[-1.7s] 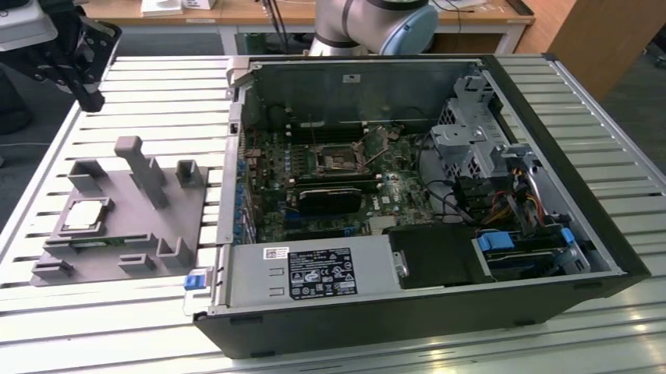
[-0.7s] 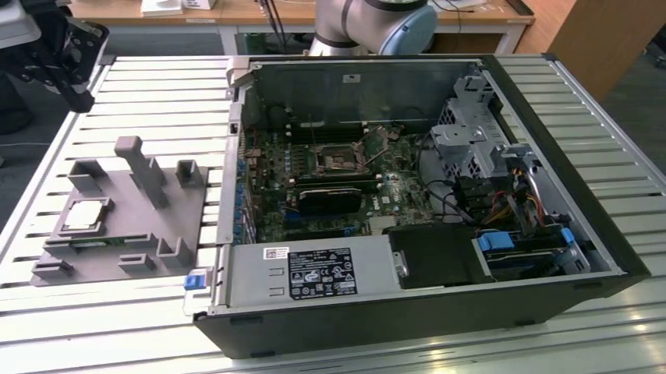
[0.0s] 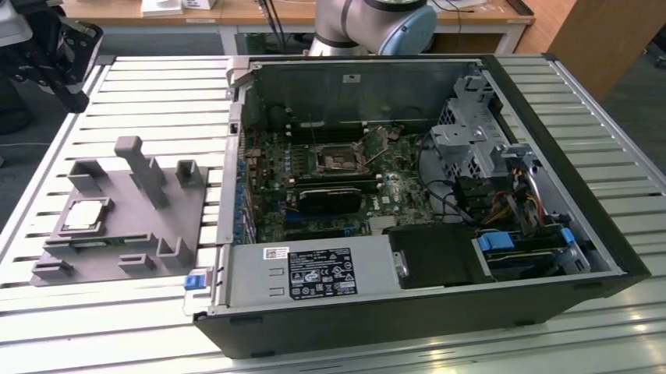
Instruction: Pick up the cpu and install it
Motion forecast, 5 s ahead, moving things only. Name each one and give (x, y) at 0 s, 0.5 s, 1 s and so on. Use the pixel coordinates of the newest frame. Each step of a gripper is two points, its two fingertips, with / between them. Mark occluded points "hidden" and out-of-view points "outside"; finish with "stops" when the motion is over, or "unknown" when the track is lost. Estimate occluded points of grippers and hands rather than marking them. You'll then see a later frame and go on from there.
gripper: (84, 126)/(84, 126) (81, 127)/(80, 127) (77, 127)/(77, 127) (74, 127)/(73, 127) (70, 127)/(70, 127) (68, 128)/(67, 128) (65, 128)/(64, 128) (61, 128)/(61, 128) (55, 129)/(54, 129) (44, 129)/(43, 129) (30, 130)/(30, 130)

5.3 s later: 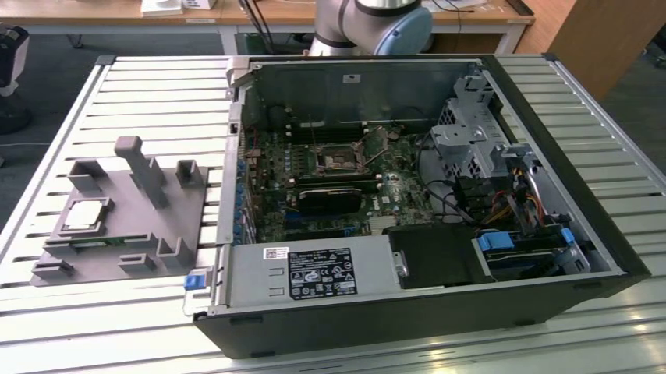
gripper: (22, 131)/(21, 131) (9, 132)/(9, 132) (4, 133)/(3, 133) (7, 138)/(6, 138) (11, 145)/(10, 145) (15, 151)/(15, 151) (21, 157)/(17, 157) (33, 163)/(13, 163) (45, 167)/(8, 167) (56, 170)/(2, 171) (63, 174)/outside

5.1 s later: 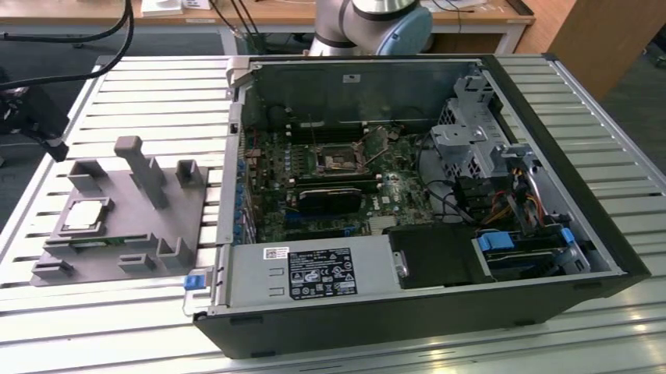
gripper: (64, 174)/outside (68, 179)/outside (72, 183)/(5, 186) (75, 188)/(12, 191) (77, 194)/(21, 196) (79, 198)/(28, 201) (82, 204)/(36, 207) (86, 209)/(42, 212) (90, 212)/(46, 215) (93, 216)/(49, 219) (96, 219)/(53, 222)

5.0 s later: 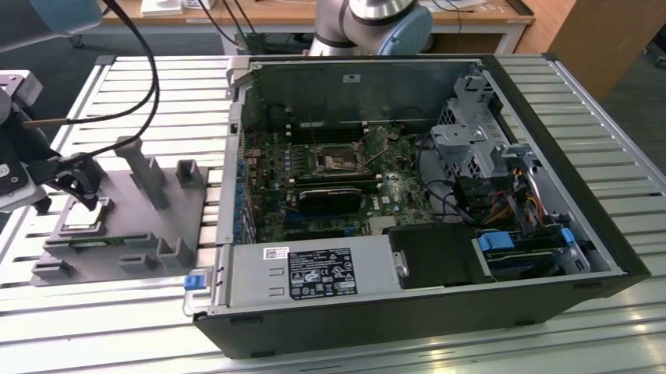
gripper: (96, 219)/(53, 222) (99, 220)/(57, 224) (102, 223)/(61, 226) (104, 223)/(63, 227) (106, 224)/(65, 227) (107, 225)/(67, 229) (108, 226)/(69, 229) (106, 226)/(72, 229) stops

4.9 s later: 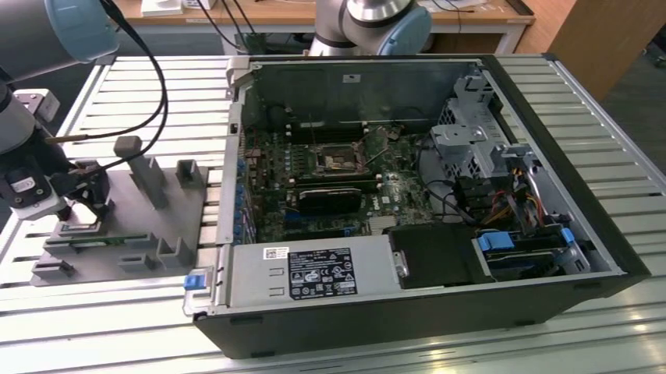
silver CPU chip: (83, 215) (80, 211) (73, 205) (66, 197) (61, 192) (57, 187) (53, 183) (49, 178) (44, 172) (39, 167) (31, 161)
gripper: (104, 226)/(74, 229) (103, 224)/(73, 227) (97, 219)/(66, 221) (91, 212)/(59, 214) (86, 207)/(53, 210) (82, 203)/(49, 205) (77, 197)/(43, 200) (73, 192)/(38, 195) (70, 189)/(34, 191) (65, 184)/(29, 186) (60, 177)/(22, 180)

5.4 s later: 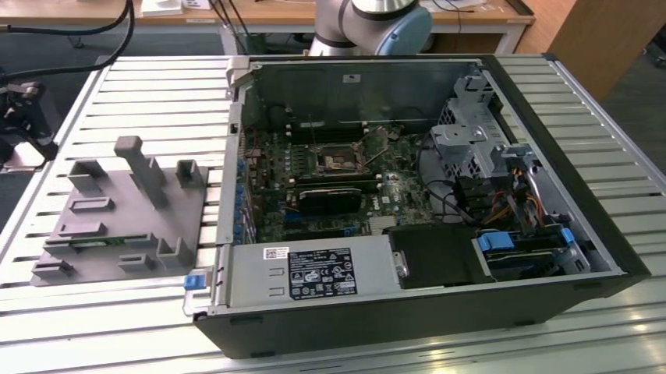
silver CPU chip: (25, 155) (19, 146) (12, 136) (6, 127) (3, 120) (7, 116) (10, 113) (16, 111) (21, 109) (40, 108) (59, 107)
gripper: (54, 171)/(16, 174) (47, 163)/(8, 166) (39, 155)/outside (31, 145)/outside (23, 136)/outside (28, 133)/outside (42, 132)/outside (43, 129)/outside (55, 127)/(12, 130) (73, 126)/(31, 129) (91, 125)/(49, 127)

